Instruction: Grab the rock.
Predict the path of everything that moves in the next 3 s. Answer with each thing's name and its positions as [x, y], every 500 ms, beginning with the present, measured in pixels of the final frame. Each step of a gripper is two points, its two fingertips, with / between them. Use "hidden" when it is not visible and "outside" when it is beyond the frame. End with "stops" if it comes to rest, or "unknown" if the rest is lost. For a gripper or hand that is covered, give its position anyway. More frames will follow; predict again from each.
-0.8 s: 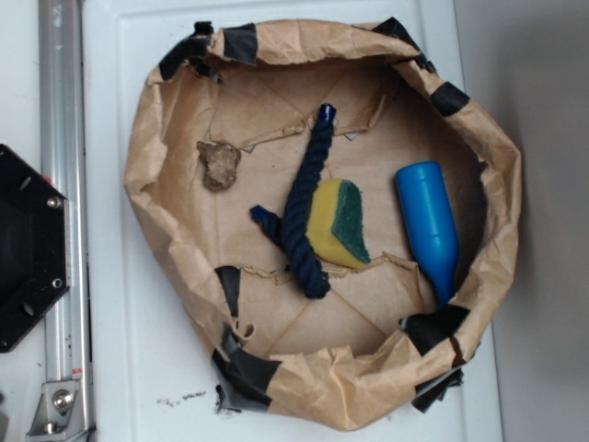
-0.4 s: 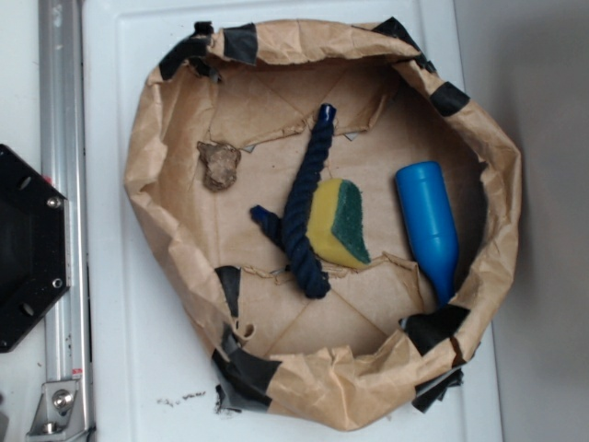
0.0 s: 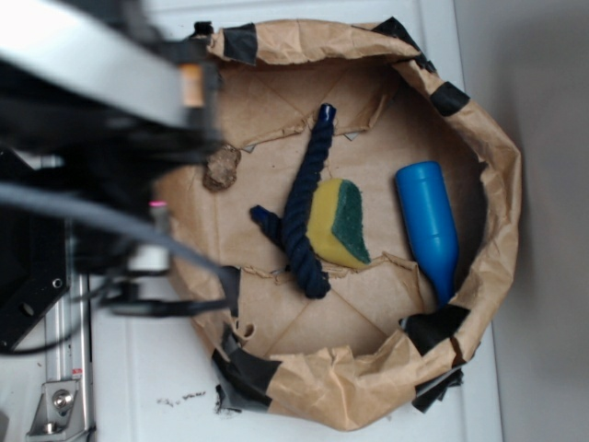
robot's right gripper: [165, 103]/[160, 241] [279, 115]/[252, 209] [259, 119]/[238, 204] [247, 135]/[226, 213] [242, 150]/[226, 211] [256, 139]/[243, 207] [304, 184]/[299, 270]

